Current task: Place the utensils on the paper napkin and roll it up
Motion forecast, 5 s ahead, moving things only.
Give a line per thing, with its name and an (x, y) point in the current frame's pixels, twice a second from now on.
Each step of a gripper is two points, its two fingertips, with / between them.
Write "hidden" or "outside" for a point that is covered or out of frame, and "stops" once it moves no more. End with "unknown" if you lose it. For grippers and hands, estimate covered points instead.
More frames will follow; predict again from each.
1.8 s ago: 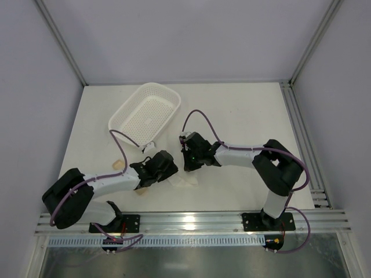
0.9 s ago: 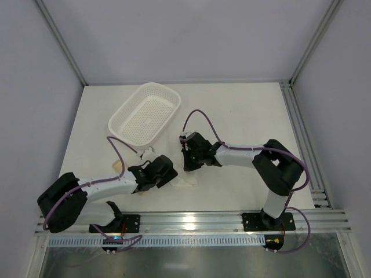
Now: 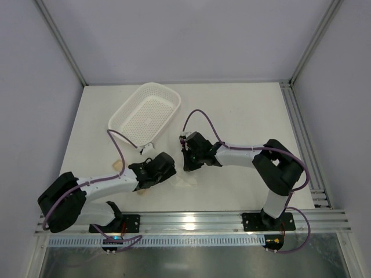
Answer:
white paper napkin: (184, 169) (184, 169) (184, 169) (184, 169) (184, 169) (185, 169) (187, 169) (188, 169) (189, 169) (191, 169) (194, 168)
robot's left gripper: (164, 174)/(174, 168) (165, 174)/(175, 168) (173, 177)/(181, 171) (172, 175)/(180, 170) (172, 172)/(181, 167) (178, 169)/(179, 168) (185, 166)/(185, 166) (187, 165)/(187, 165) (188, 163)/(188, 163) stops
robot's right gripper: (185, 170)/(185, 170) (185, 170)/(185, 170) (185, 170)/(185, 170) (185, 170)/(185, 170) (185, 170)/(185, 170) (185, 170)/(185, 170) (184, 170)/(184, 170) (185, 170)/(185, 170) (185, 170)/(185, 170) (186, 170)/(186, 170) (195, 163)/(195, 163)

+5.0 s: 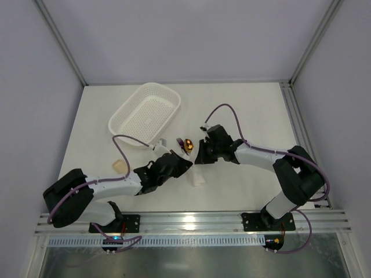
robot's left gripper: (191, 162)/(191, 162) (194, 162)/(194, 162) (200, 162)/(200, 162) (203, 166)/(203, 166) (204, 165)/(204, 165) (205, 166)/(205, 166) (207, 166)/(207, 166) (208, 166)/(208, 166) (211, 166)/(211, 166) (209, 161)/(215, 160) (196, 166)/(200, 164)
robot's right gripper: (196, 163)/(196, 163) (203, 160)/(204, 160) (200, 163)/(200, 163) (199, 163)/(199, 163) (209, 164)/(215, 165) (204, 172)/(211, 172) (201, 177)/(207, 177) (203, 177)/(206, 176) (207, 174)/(209, 174) (209, 176)/(209, 176) (203, 173)/(203, 173)

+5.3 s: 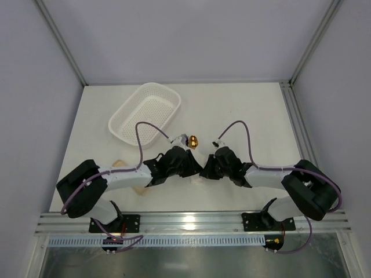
robot's left gripper: (199, 170)/(202, 169) (201, 176)/(203, 175) (201, 177)/(204, 177) (202, 179)/(205, 178) (203, 181)/(207, 180) (204, 184)/(207, 183) (206, 186)/(209, 185) (206, 187)/(209, 186) (205, 189)/(209, 188) (204, 180)/(208, 179) (198, 190)/(202, 190)
robot's right gripper: (201, 174)/(201, 174) (202, 175)/(203, 175) (211, 172)/(212, 173) (205, 161)/(206, 161) (208, 169)/(209, 169) (209, 172)/(210, 172) (211, 173)/(212, 173) (206, 164)/(208, 164) (205, 169)/(206, 169) stops

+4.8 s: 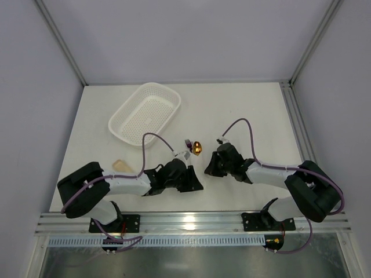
robot's left gripper: (198, 188)/(203, 187) (197, 190)/(202, 189) (205, 179)/(209, 179) (203, 184)/(207, 183) (203, 184)/(207, 183) (202, 186)/(205, 185) (202, 186)/(205, 186) (201, 187)/(205, 186) (193, 174)/(204, 172) (182, 172)/(192, 169) (183, 171)/(193, 167)
robot's right gripper: (206, 172)/(206, 172) (206, 172)/(206, 172) (206, 173)/(207, 173) (208, 174)/(211, 174) (205, 161)/(212, 161) (203, 164)/(209, 163) (200, 164)/(206, 163) (202, 166)/(202, 166) (201, 166)/(201, 166) (203, 164)/(203, 164) (205, 163)/(205, 163)

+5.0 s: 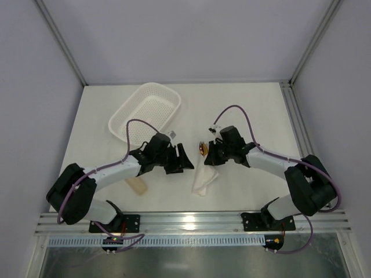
white paper napkin: (205, 174) (208, 171) (208, 165) (207, 165) (206, 162) (205, 161) (205, 162) (203, 162) (203, 160) (199, 156) (198, 156)
purple metallic fork: (201, 165) (203, 160) (202, 153) (200, 152) (200, 150) (199, 149) (199, 151) (198, 152) (196, 149) (193, 144) (193, 144)
gold spoon: (202, 167) (204, 164) (203, 158) (202, 158) (201, 155) (199, 155) (199, 156) (199, 156) (198, 153) (197, 148) (197, 148)
robot's left gripper: (183, 170)/(193, 167) (189, 165)/(197, 162) (187, 159)/(196, 158) (193, 160)/(198, 160) (201, 161)/(201, 162) (202, 161)/(202, 162) (204, 161)/(203, 160) (203, 162)/(203, 161) (203, 158)/(203, 158) (200, 153)/(201, 153) (200, 153)/(201, 153)
robot's right gripper: (205, 163)/(205, 163) (205, 160)/(206, 160) (205, 155)/(205, 155) (203, 153)/(203, 153) (202, 152)/(202, 152) (200, 151)/(200, 151) (200, 152)/(200, 152) (199, 151)/(200, 151) (207, 146)/(212, 144) (204, 155)/(209, 153) (199, 158)/(204, 156)

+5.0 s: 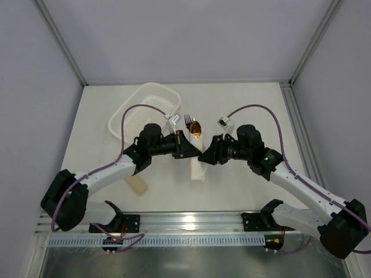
white paper napkin: (198, 156) (198, 156) (198, 156) (197, 155) (197, 154) (198, 154) (198, 155) (198, 155) (197, 155) (191, 144) (162, 101)
purple metallic fork: (193, 144) (193, 144) (193, 144) (194, 143) (195, 143) (196, 142) (196, 142) (196, 142) (195, 141) (188, 132) (158, 90)
gold spoon: (197, 148) (197, 148) (197, 148) (197, 148) (197, 148) (198, 148) (198, 148) (198, 148) (197, 148) (191, 136) (162, 92)
robot's left gripper: (200, 153)/(201, 153) (200, 153)/(201, 153) (200, 153)/(201, 153) (202, 152)/(203, 152) (203, 152)/(205, 153) (203, 151)/(205, 152) (204, 152)/(207, 154) (205, 153)/(207, 154) (206, 154)/(206, 154) (200, 143)/(200, 143) (164, 97)/(165, 96)
robot's right gripper: (199, 158)/(203, 157) (197, 159)/(201, 157) (196, 162)/(200, 160) (198, 160)/(199, 159) (198, 161)/(199, 160) (199, 161)/(199, 161) (199, 161)/(199, 160) (199, 161)/(200, 160) (199, 161)/(199, 160) (202, 162)/(205, 157) (210, 164)/(215, 154)

